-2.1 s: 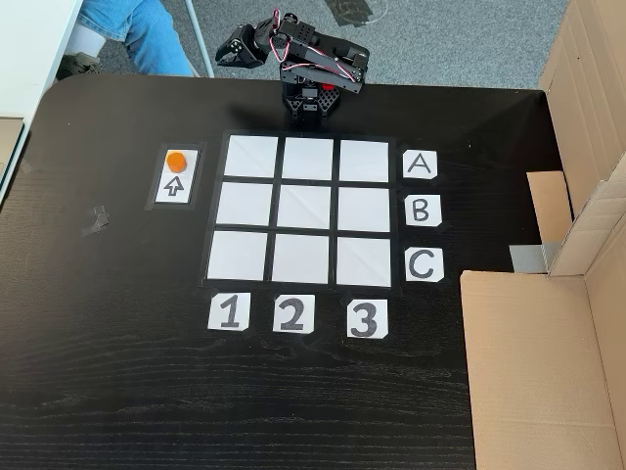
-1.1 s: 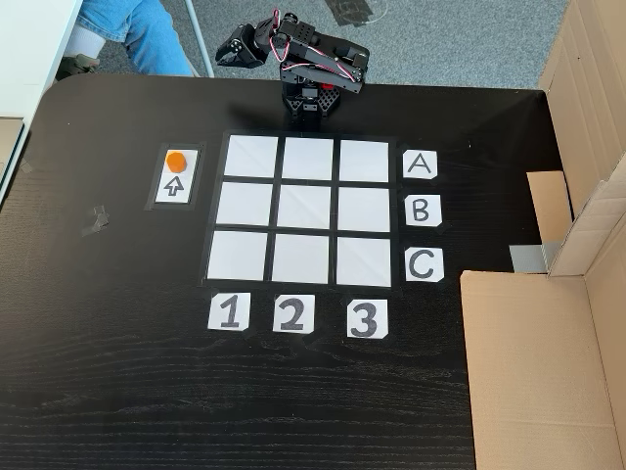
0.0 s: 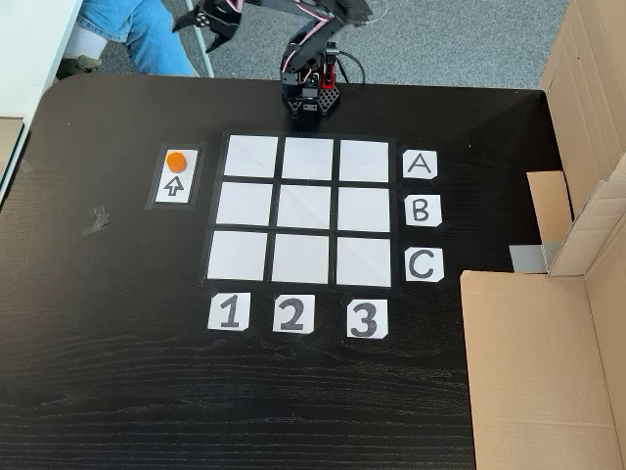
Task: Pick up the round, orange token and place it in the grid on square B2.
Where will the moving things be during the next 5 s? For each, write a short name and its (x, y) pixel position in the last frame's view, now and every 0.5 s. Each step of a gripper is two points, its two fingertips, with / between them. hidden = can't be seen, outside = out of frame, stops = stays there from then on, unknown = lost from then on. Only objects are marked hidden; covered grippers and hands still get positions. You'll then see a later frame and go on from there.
round orange token: (176, 162) (176, 162) (176, 162) (176, 162) (176, 162) (176, 162) (176, 162) (176, 162) (176, 162) (177, 161) (171, 149)
gripper: (205, 50)/(175, 35) (202, 78)/(157, 81) (189, 99)/(146, 109) (185, 118)/(144, 132) (185, 126)/(138, 144) (187, 125)/(129, 150) (187, 137)/(131, 165) (186, 144)/(131, 171) (184, 151)/(133, 177) (185, 160)/(174, 166) (179, 152)/(168, 157)

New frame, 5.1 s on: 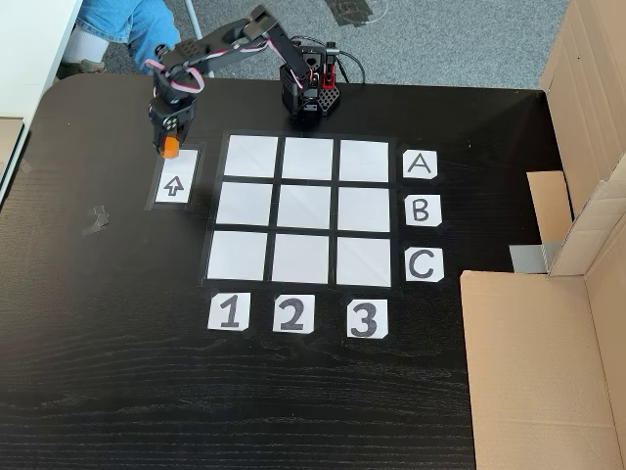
round orange token: (169, 147) (203, 134) (264, 151) (289, 170) (295, 185) (301, 196) stops
gripper: (178, 148)/(167, 153) (210, 134)/(203, 140) (274, 150)/(273, 157) (293, 168)/(293, 178) (297, 180)/(297, 191) (301, 190)/(302, 202) (304, 193)/(304, 204) (304, 187)/(303, 227) (295, 171)/(284, 224) (250, 131)/(214, 145) (189, 59)/(187, 56)

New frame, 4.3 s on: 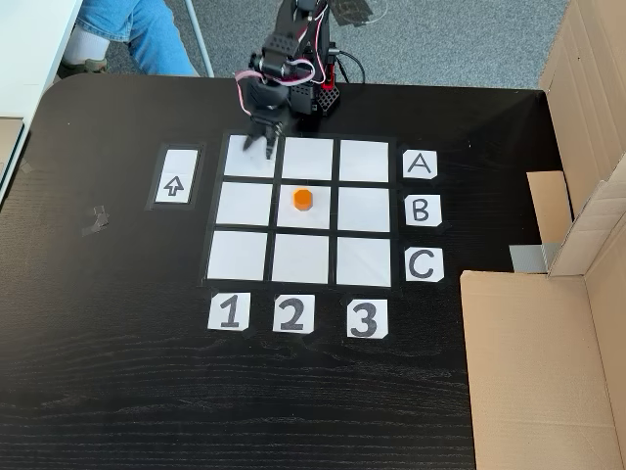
gripper: (272, 148)/(247, 185) (198, 96)/(175, 76) (202, 49)/(202, 49) (210, 54)/(210, 54) stops

